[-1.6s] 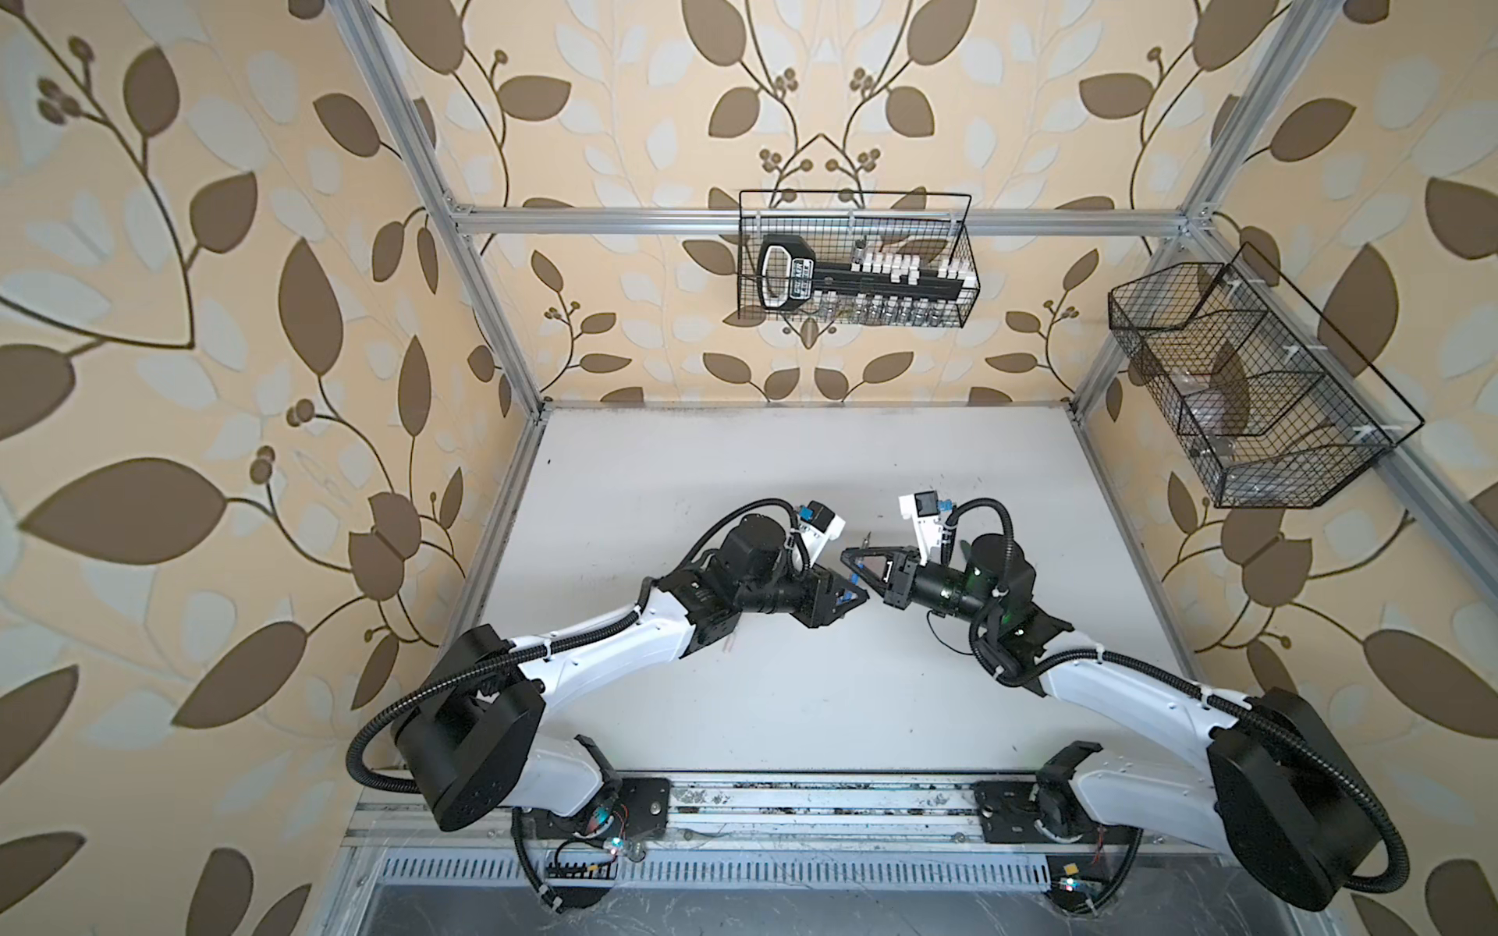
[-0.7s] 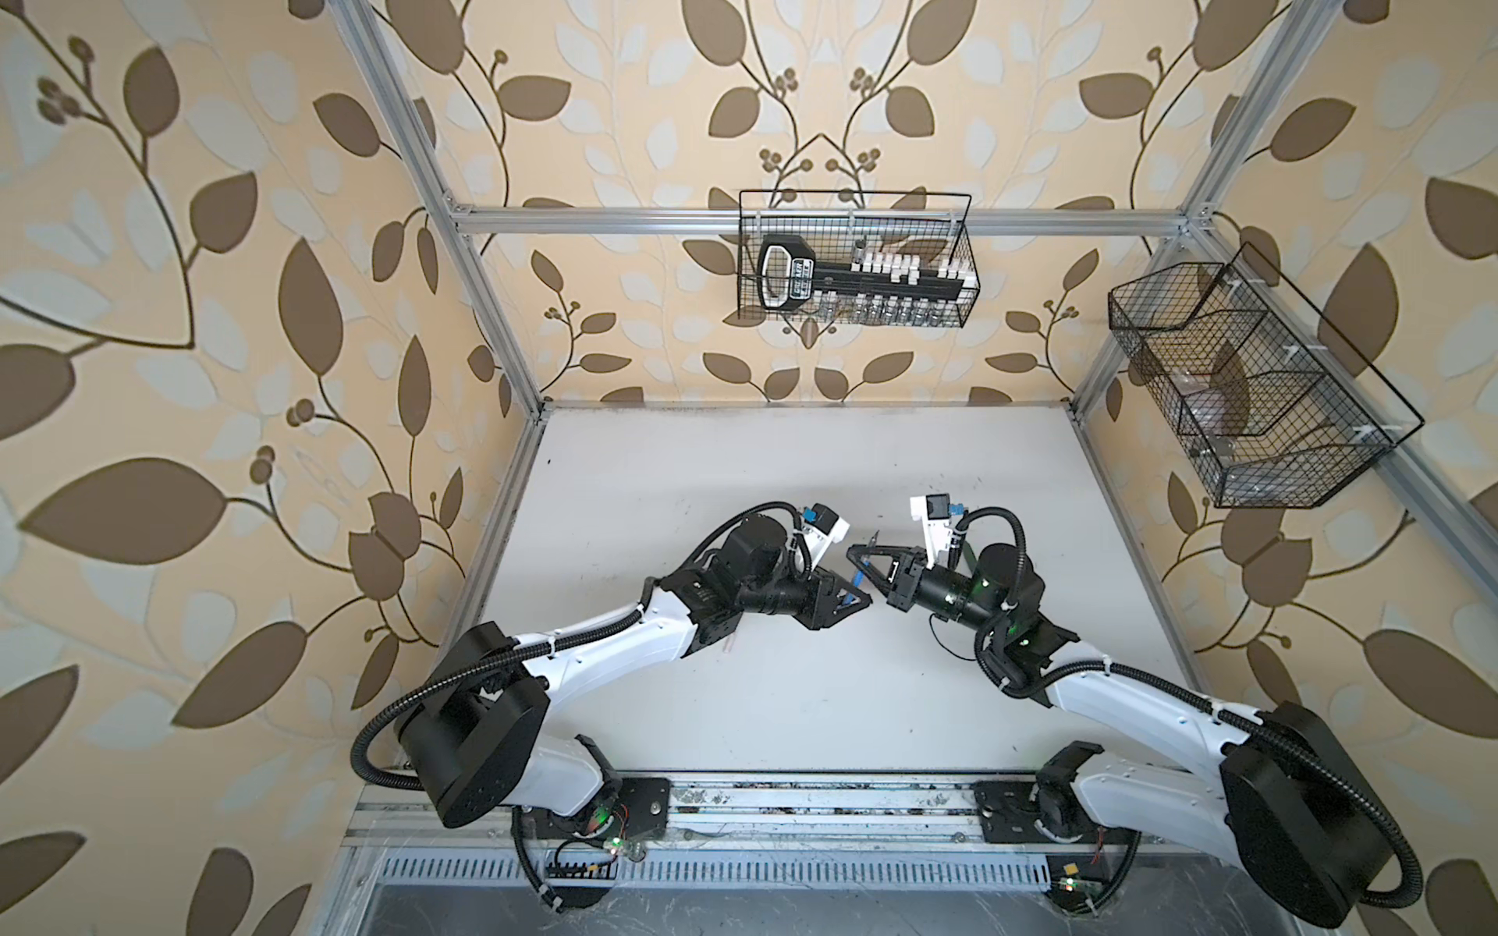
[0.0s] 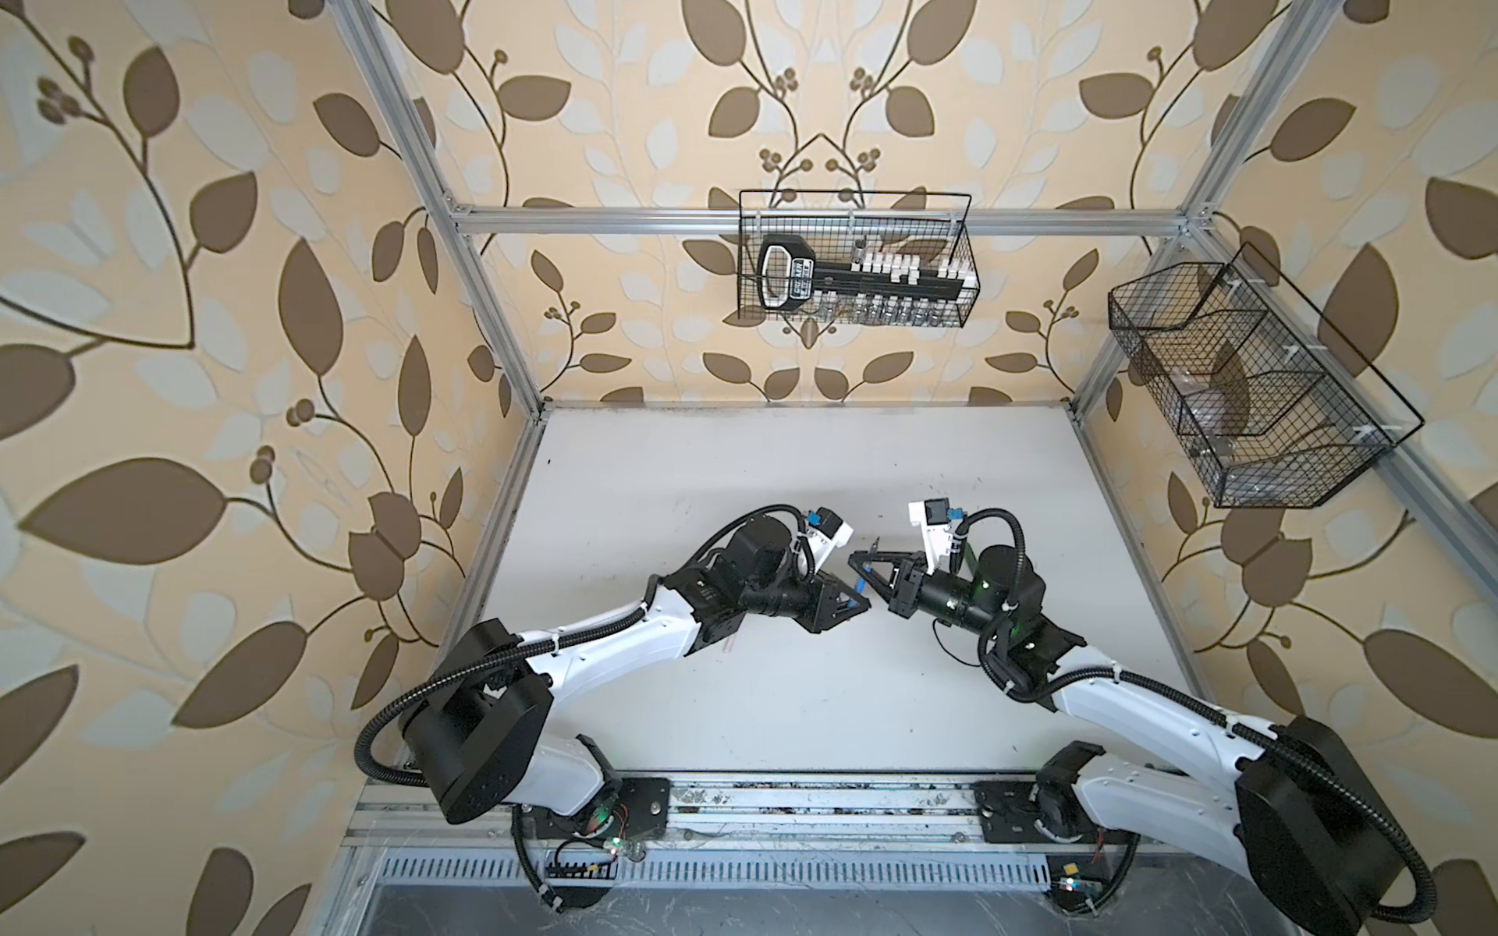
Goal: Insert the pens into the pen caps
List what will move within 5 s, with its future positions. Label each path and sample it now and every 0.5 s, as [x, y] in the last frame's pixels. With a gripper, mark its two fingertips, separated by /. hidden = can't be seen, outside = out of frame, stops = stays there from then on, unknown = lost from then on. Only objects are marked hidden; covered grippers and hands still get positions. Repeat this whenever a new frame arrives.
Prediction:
blue pen: [864, 573] [842, 572] [821, 572] [796, 575] [780, 580] [782, 579] [784, 580] [790, 580] [812, 577] [838, 576] [845, 576]
blue pen cap: hidden hidden hidden [833, 594] hidden hidden hidden hidden hidden [878, 545] [878, 535]
left gripper: [871, 604]/[857, 604] [848, 603]/[836, 603] [826, 602]/[815, 602] [802, 605]/[793, 605] [787, 610]/[778, 610] [788, 609]/[779, 609] [789, 610]/[780, 610] [796, 608]/[786, 608] [817, 604]/[808, 604] [845, 601]/[836, 601] [851, 602]/[842, 602]
right gripper: [847, 559]/[859, 559] [852, 559]/[861, 564] [856, 559]/[863, 568] [844, 572]/[855, 582] [821, 594]/[843, 598] [820, 597]/[841, 596] [824, 598]/[837, 595] [833, 591]/[842, 591] [857, 561]/[864, 565] [873, 536]/[880, 541] [873, 527]/[880, 532]

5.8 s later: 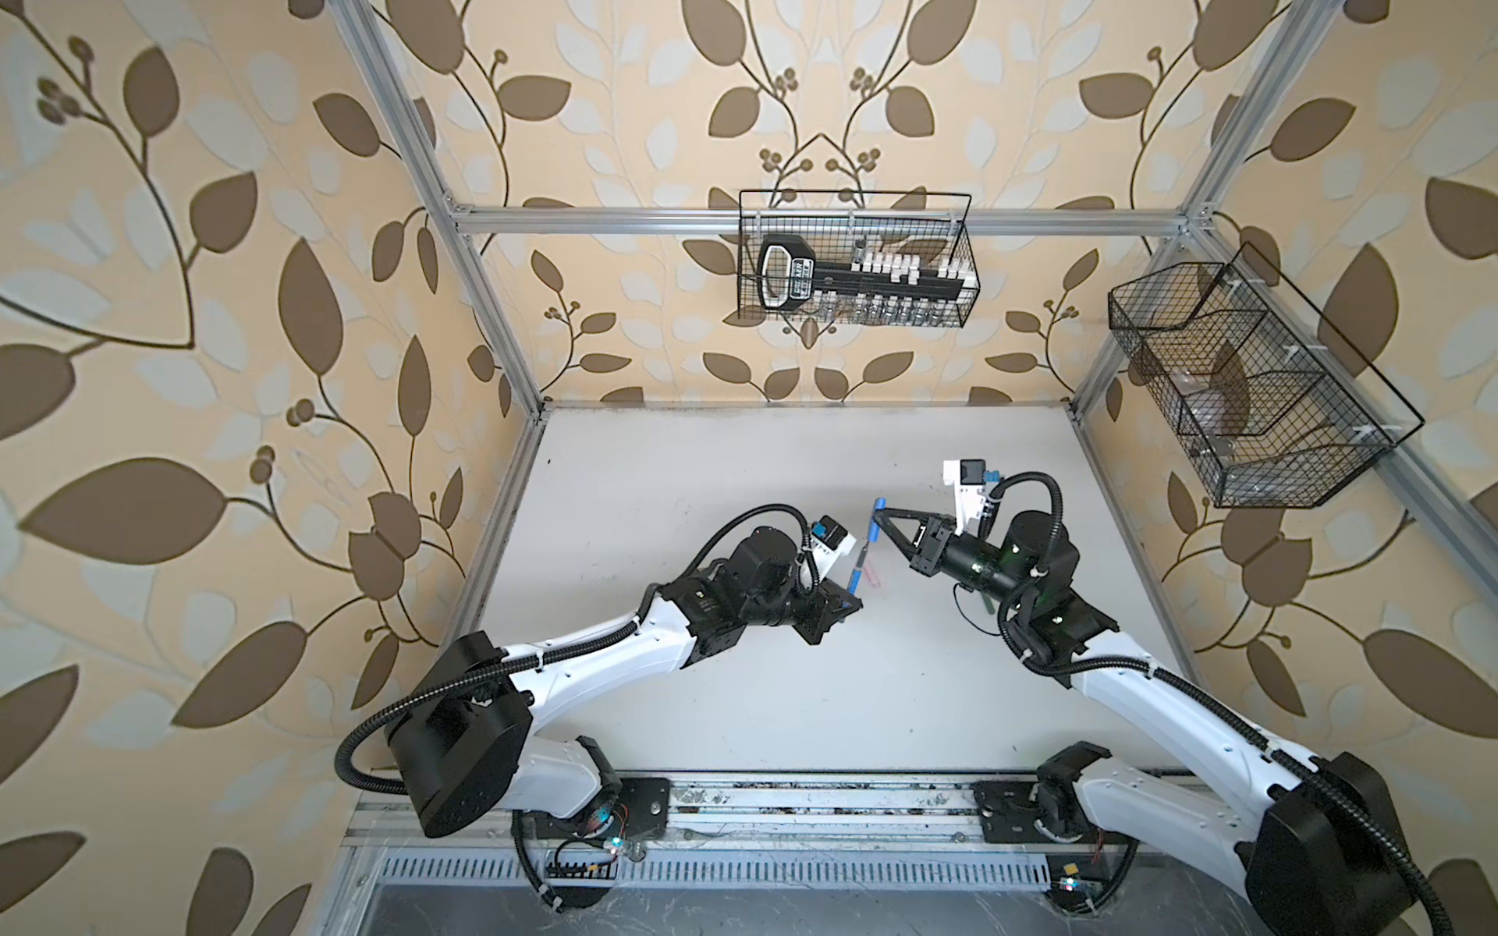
blue pen: [857, 576] [857, 574] [860, 571] [864, 556] [868, 538] stops
left gripper: [861, 604]/[852, 604] [863, 604]/[852, 604] [867, 602]/[856, 602] [870, 585]/[859, 585] [873, 564]/[861, 564] stops
right gripper: [873, 512]/[880, 517] [867, 518]/[874, 523] [870, 519]/[877, 524] [868, 529]/[877, 530] [864, 541]/[875, 538] [885, 531]/[903, 519] [880, 499]/[897, 487] [868, 503]/[881, 493] stops

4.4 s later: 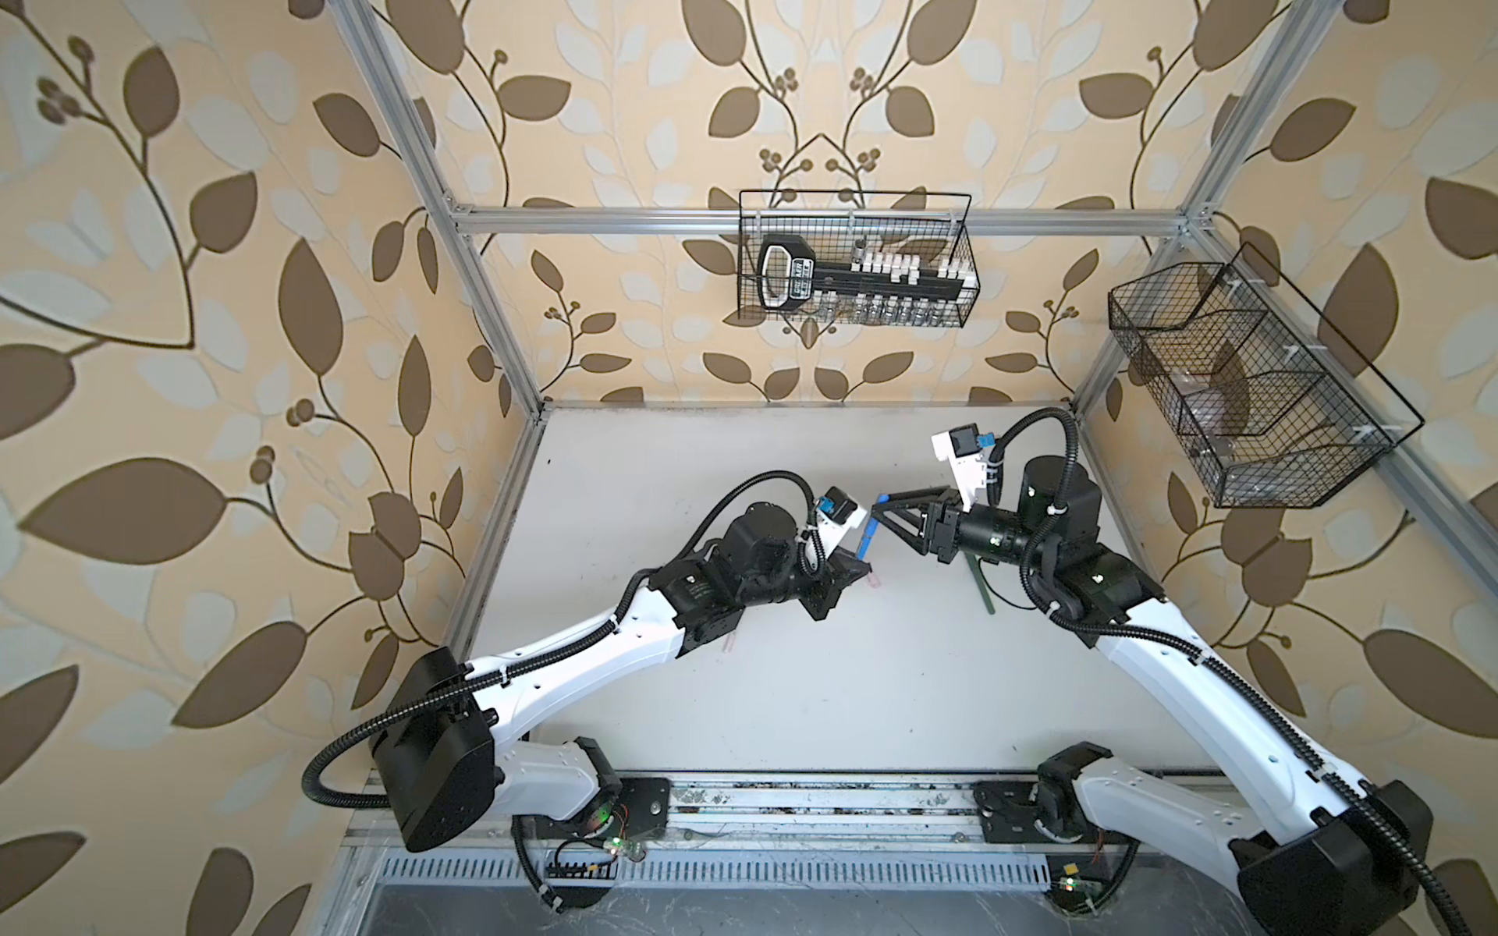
left gripper: [871, 569]/[859, 569] [871, 569]/[859, 569] [871, 566]/[859, 566] [871, 566]/[859, 566] [873, 544]/[861, 546] [867, 535]/[856, 537] [878, 548]/[866, 550] [878, 568]/[866, 568] stops
right gripper: [873, 510]/[890, 496] [866, 512]/[885, 501] [866, 510]/[880, 498] [861, 501]/[873, 498] [865, 484]/[875, 484] [856, 476]/[868, 474] [866, 485]/[878, 481] [897, 518]/[914, 497] [877, 523]/[891, 507] [870, 512]/[887, 501] [863, 508]/[878, 499]

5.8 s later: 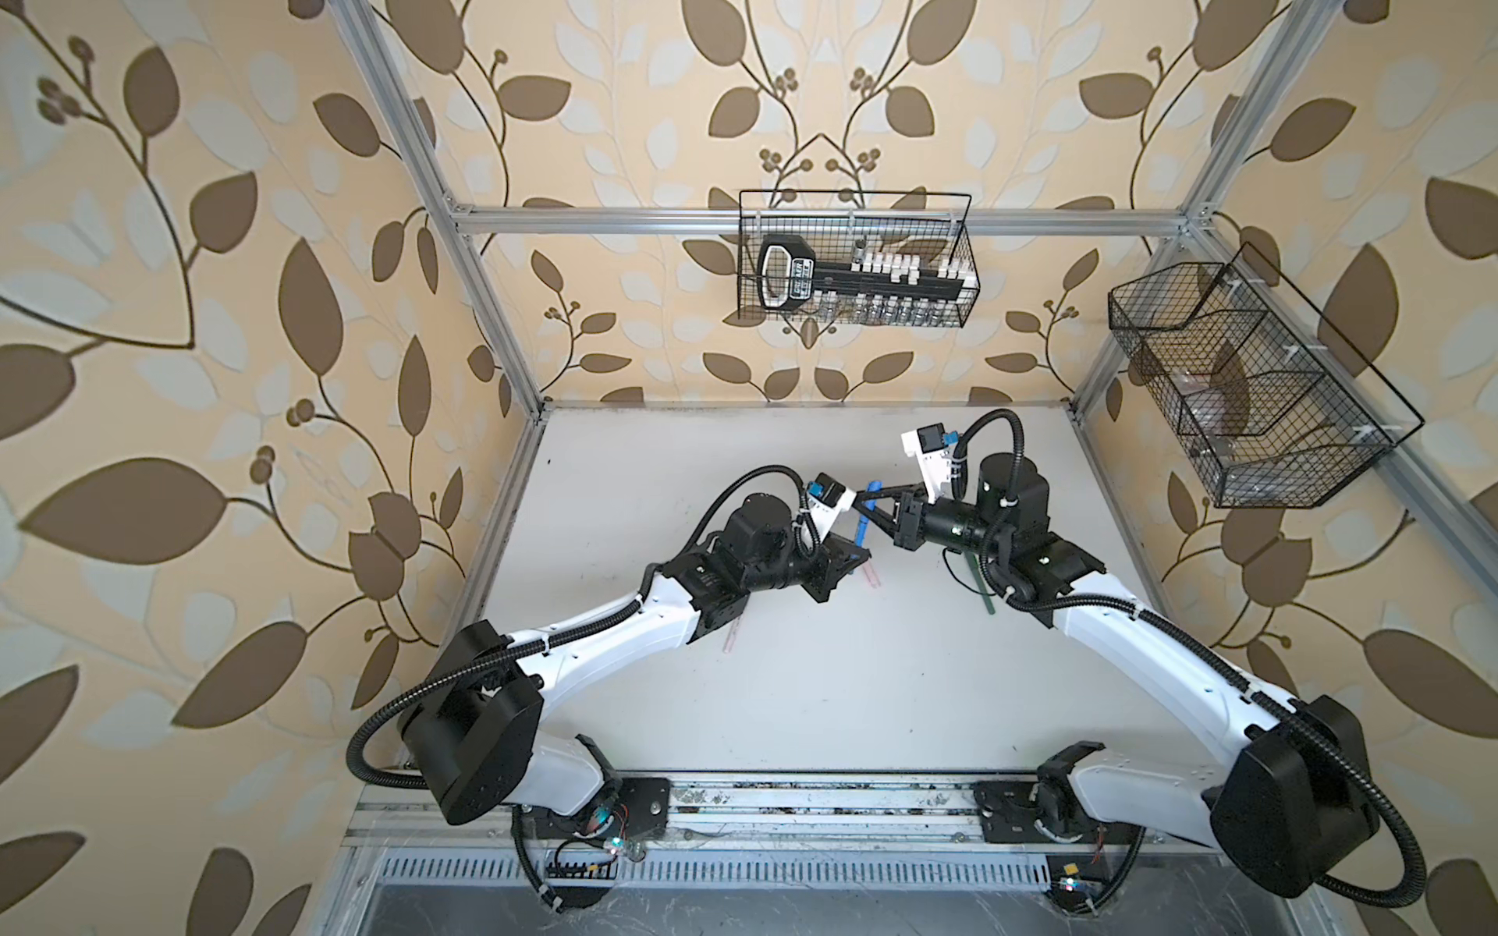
blue pen: [861, 531] [905, 536] [935, 565] [951, 592] stops
blue pen cap: [868, 503] [913, 500] [934, 533] [946, 564] [948, 561] [948, 559] [948, 559] [948, 559] hidden hidden hidden
left gripper: [871, 552]/[859, 555] [868, 544]/[827, 542] [796, 570]/[766, 570] [752, 606]/[728, 604] [753, 612]/[730, 610] [752, 618]/[729, 616] [756, 623]/[730, 620] [762, 628]/[728, 623] [756, 637]/[720, 630] [745, 639]/[723, 633] [746, 635]/[735, 632]
right gripper: [852, 501]/[864, 496] [895, 496]/[906, 496] [922, 528]/[932, 529] [936, 559]/[948, 559] [938, 559]/[951, 556] [936, 548]/[955, 548] [927, 534]/[950, 535] [889, 535]/[908, 532] [877, 539]/[897, 535] stops

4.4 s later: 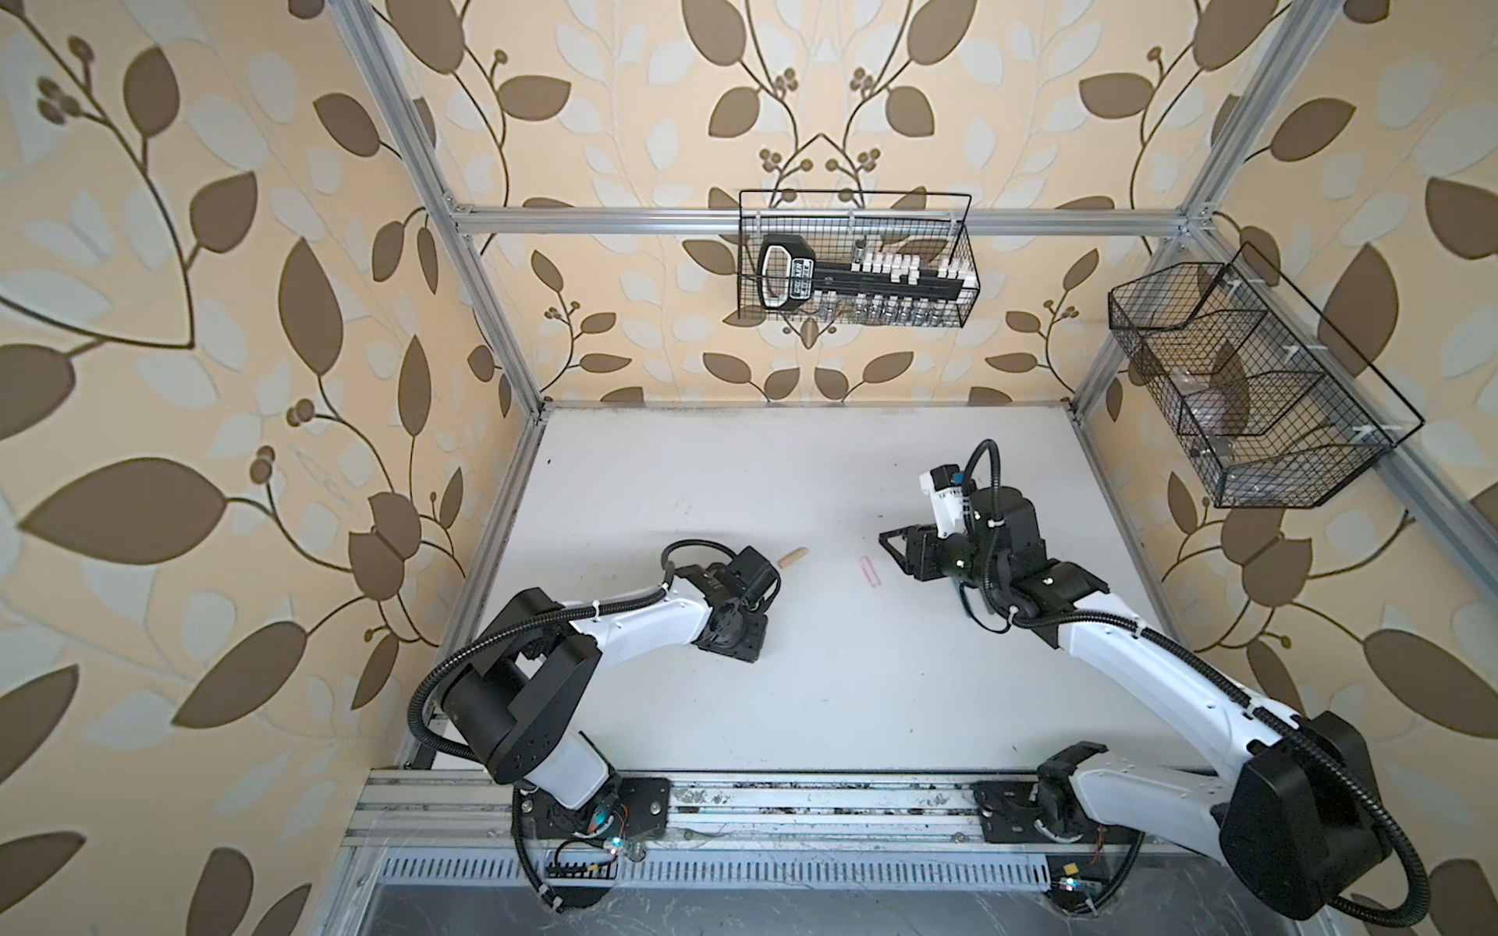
pink pen: hidden hidden hidden [805, 583] [812, 580] [819, 575] [839, 569] [856, 569] [850, 571] [842, 570] [830, 568]
left gripper: [751, 639]/[719, 632] [745, 636]/[732, 633] [764, 626]/[755, 624] [797, 610]/[787, 610] [811, 606]/[801, 606] [821, 602]/[804, 601] [839, 593]/[811, 588] [858, 596]/[825, 590] [858, 597]/[833, 594] [850, 598]/[833, 597] [835, 597]/[823, 596]
right gripper: [880, 536]/[899, 534] [877, 540]/[899, 537] [857, 552]/[878, 549] [823, 574]/[843, 570] [807, 575]/[822, 571] [812, 566]/[823, 564] [832, 559]/[841, 559] [849, 557]/[858, 557] [843, 559]/[854, 559] [852, 548]/[865, 548] [873, 533]/[890, 533]

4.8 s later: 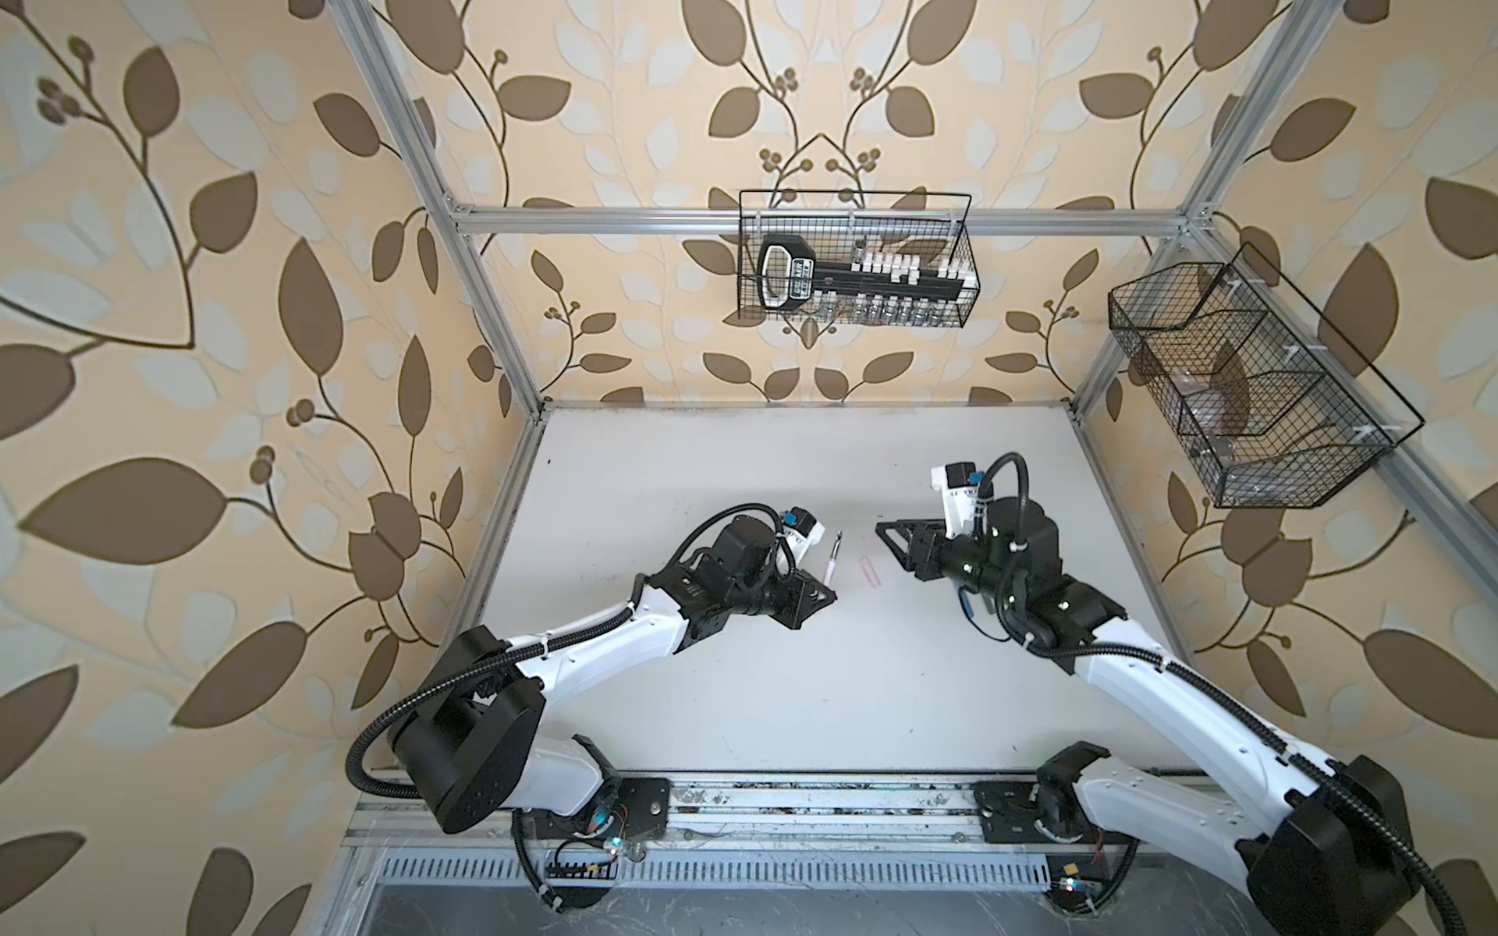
pink pen: [831, 569] [829, 568] [827, 567] [826, 566] [822, 568] [819, 567] [821, 566] [825, 572] [842, 573] [864, 573] [869, 575]
pink pen cap: [868, 571] hidden hidden hidden hidden hidden hidden [887, 557] [896, 541] [908, 515] [900, 513]
left gripper: [836, 597]/[824, 597] [832, 597]/[822, 596] [829, 597]/[820, 595] [829, 598]/[819, 596] [825, 599]/[815, 597] [822, 597]/[812, 595] [823, 595]/[814, 594] [828, 600]/[818, 598] [846, 600]/[835, 598] [869, 601]/[857, 599] [874, 603]/[862, 601]
right gripper: [875, 526]/[892, 526] [868, 545]/[888, 547] [861, 564]/[884, 568] [854, 572]/[878, 573] [855, 573]/[872, 572] [855, 573]/[867, 571] [871, 570]/[881, 571] [883, 559]/[890, 563] [894, 538]/[901, 542] [903, 512]/[912, 512] [897, 509]/[904, 511]

